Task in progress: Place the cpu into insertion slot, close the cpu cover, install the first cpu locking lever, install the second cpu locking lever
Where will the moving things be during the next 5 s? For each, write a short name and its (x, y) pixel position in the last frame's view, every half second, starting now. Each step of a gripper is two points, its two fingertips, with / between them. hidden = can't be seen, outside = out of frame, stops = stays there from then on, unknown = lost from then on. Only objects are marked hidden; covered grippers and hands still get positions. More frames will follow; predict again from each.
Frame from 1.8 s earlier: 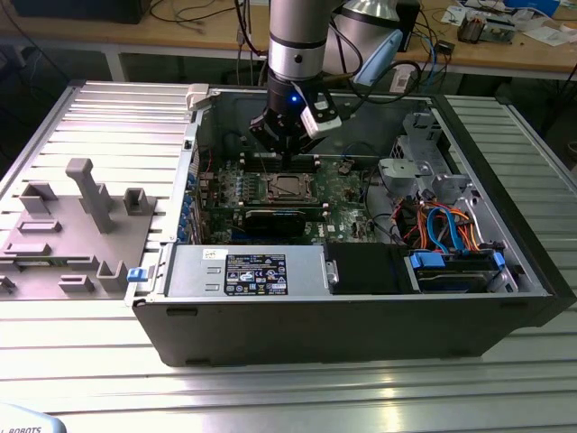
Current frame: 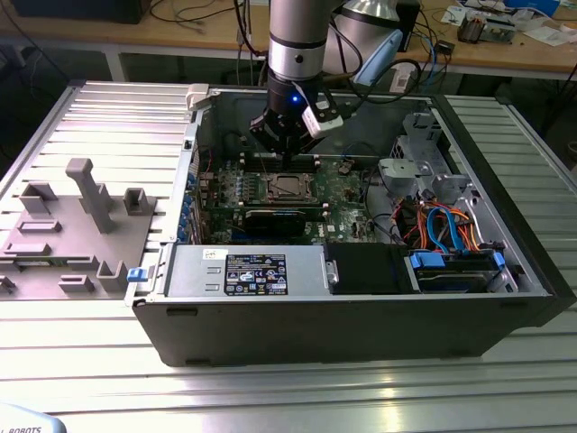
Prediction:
gripper: (286, 170)/(285, 170) (286, 170)/(285, 170) (285, 163)/(285, 163) (282, 163)/(282, 163) (279, 163)/(279, 163) (275, 163)/(275, 163) (271, 163)/(270, 163) (264, 162)/(264, 162) (259, 162)/(259, 162) (252, 160)/(252, 160) (250, 157)/(250, 157)

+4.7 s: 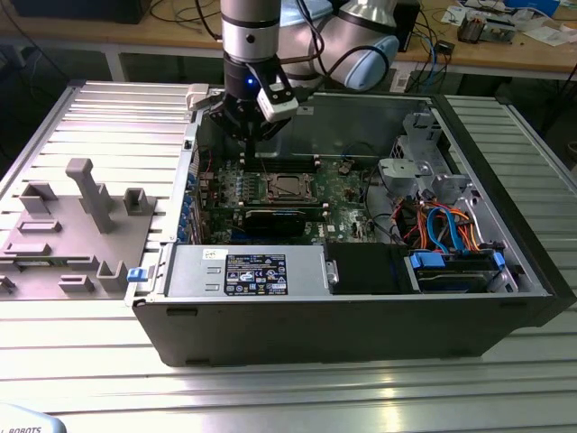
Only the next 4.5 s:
gripper: (251, 158)/(251, 158) (250, 155)/(250, 155) (249, 151)/(249, 151) (249, 150)/(249, 150) (255, 150)/(254, 150) (258, 150)/(258, 150) (260, 150)/(260, 150) stops

